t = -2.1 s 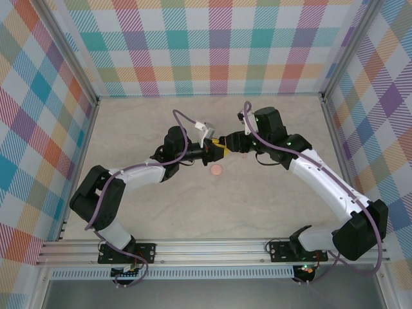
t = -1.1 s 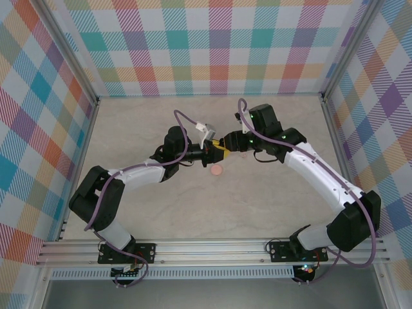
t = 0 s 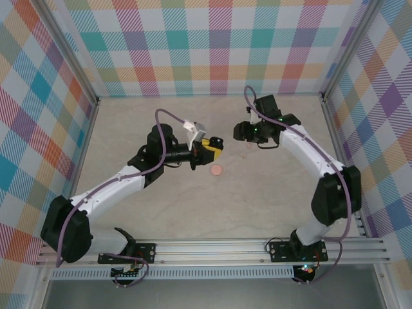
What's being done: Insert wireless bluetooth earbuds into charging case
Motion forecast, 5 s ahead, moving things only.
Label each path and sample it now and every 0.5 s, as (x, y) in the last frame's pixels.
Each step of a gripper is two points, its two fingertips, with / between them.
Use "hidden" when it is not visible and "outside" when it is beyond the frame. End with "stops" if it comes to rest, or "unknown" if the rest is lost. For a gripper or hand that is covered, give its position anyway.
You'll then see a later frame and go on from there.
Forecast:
black round charging case: (216, 143) (209, 144) stops
black earbud: (218, 144) (210, 145) stops
robot's left gripper: (218, 146)/(220, 150) (211, 146)/(213, 150) stops
robot's right gripper: (238, 134)/(250, 135) (212, 133)/(220, 134) (194, 135)/(202, 135) (195, 141)/(203, 141) (194, 148)/(201, 147) (195, 150)/(201, 148) (205, 149)/(207, 148) (231, 156)/(234, 155) (229, 157)/(238, 155) (228, 148)/(236, 147) (229, 152)/(236, 151)

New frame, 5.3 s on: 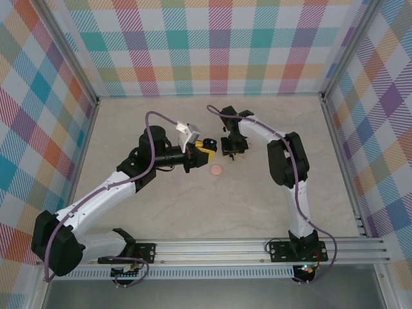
black round charging case: (210, 145) (210, 145) (209, 144) (209, 143) (208, 142) (208, 143) (213, 141) (215, 139) (217, 137) stops
robot's left gripper: (211, 148)/(213, 151) (211, 148)/(213, 151) (212, 148)/(214, 152) (212, 148)/(214, 152) (210, 145)/(213, 148) (208, 147)/(211, 149) (214, 143)/(216, 145) (221, 140)/(223, 144) (222, 140)/(224, 143) (222, 137)/(224, 140) (222, 135)/(224, 138)
robot's right gripper: (229, 153)/(237, 152) (230, 156)/(237, 154) (231, 155)/(237, 154) (232, 155)/(236, 154) (232, 151)/(236, 150) (232, 136)/(236, 136) (229, 124)/(233, 123) (222, 123)/(227, 121) (219, 125)/(224, 123) stops

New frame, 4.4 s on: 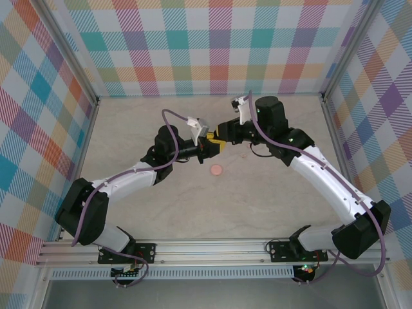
black round charging case: (218, 135) (218, 134) (218, 134) (218, 134) (218, 134) (218, 134) (218, 134) (221, 134) (224, 134) (226, 135) (228, 135)
black earbud: hidden hidden hidden hidden hidden hidden (219, 136) (221, 136) (224, 136) (226, 137) (228, 137)
black earbud: hidden hidden hidden hidden hidden hidden (218, 133) (221, 133) (224, 133) (225, 134) (227, 135)
robot's left gripper: (222, 137)/(224, 140) (222, 135)/(224, 139) (222, 135)/(224, 139) (222, 134)/(224, 138) (222, 135)/(224, 138) (222, 136)/(224, 139) (221, 136)/(223, 139) (224, 136)/(226, 139) (227, 136)/(228, 140) (230, 138)/(230, 142) (231, 138)/(232, 142)
robot's right gripper: (218, 126)/(223, 124) (218, 126)/(223, 124) (218, 126)/(223, 124) (217, 128)/(222, 126) (217, 129)/(222, 127) (216, 130)/(222, 128) (224, 126)/(233, 123) (242, 123)/(250, 123) (233, 128)/(238, 128) (227, 130)/(231, 129) (227, 129)/(231, 128)

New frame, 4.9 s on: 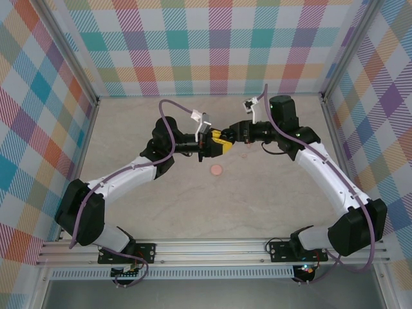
black round charging case: (227, 135) (229, 136) (230, 137) (223, 128) (216, 117) (217, 120) (217, 127) (218, 129) stops
robot's left gripper: (231, 138)/(232, 142) (233, 139)/(233, 142) (234, 139)/(234, 143) (229, 132)/(231, 134) (216, 119)/(219, 119) (217, 121)/(220, 120) (216, 130)/(219, 130) (214, 130)/(220, 129) (208, 130)/(218, 128) (193, 131)/(204, 131) (193, 159)/(203, 157)
robot's right gripper: (227, 130)/(231, 129) (229, 129)/(233, 128) (230, 129)/(234, 128) (241, 128)/(247, 127) (251, 136)/(259, 135) (258, 149)/(265, 148) (258, 152)/(266, 151) (258, 153)/(267, 153) (258, 153)/(267, 153) (248, 157)/(257, 157) (233, 159)/(239, 159)

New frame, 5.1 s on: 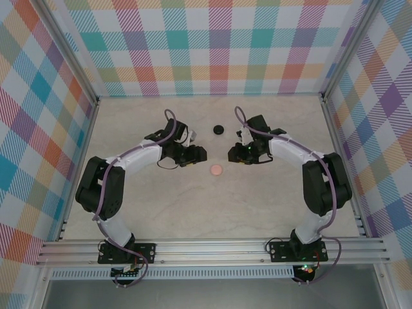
pink round charging case: (216, 169) (216, 169) (216, 170) (216, 170) (216, 170) (216, 170) (215, 171) (215, 170) (215, 170) (217, 167) (219, 150)
robot's left gripper: (195, 161)/(205, 159) (201, 168)/(211, 166) (203, 173)/(212, 170) (207, 173)/(213, 170) (208, 173)/(215, 169) (209, 173)/(214, 169) (209, 173)/(214, 170) (210, 172)/(216, 169) (213, 171)/(217, 168) (215, 169)/(218, 167) (215, 167)/(218, 165)
robot's right gripper: (231, 159)/(237, 160) (225, 162)/(230, 164) (223, 164)/(227, 166) (222, 166)/(226, 167) (222, 166)/(225, 167) (222, 164)/(225, 166) (220, 164)/(223, 165) (220, 166)/(223, 168) (220, 167)/(223, 168) (221, 166)/(224, 168) (231, 154)/(235, 157)

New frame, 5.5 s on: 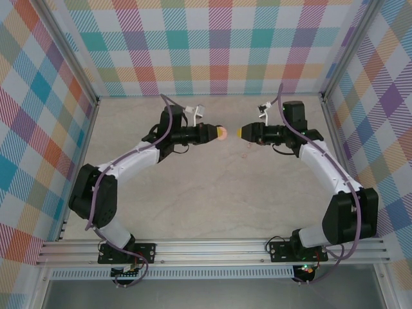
robot's left gripper: (218, 132)/(220, 132) (221, 124)/(223, 126) (224, 128)/(225, 130) (225, 130)/(226, 131) (224, 130)/(226, 132) (226, 130)/(228, 134) (225, 130)/(228, 134) (226, 131)/(227, 134) (226, 133)/(227, 135) (223, 128)/(225, 131) (226, 132)/(226, 136)
robot's right gripper: (238, 133)/(243, 134) (237, 127)/(241, 125) (231, 129)/(233, 127) (228, 131)/(229, 130) (228, 130)/(229, 130) (227, 129)/(228, 128) (227, 129)/(228, 128) (227, 129)/(228, 128) (227, 130)/(229, 129) (232, 133)/(238, 129) (229, 139)/(235, 134)

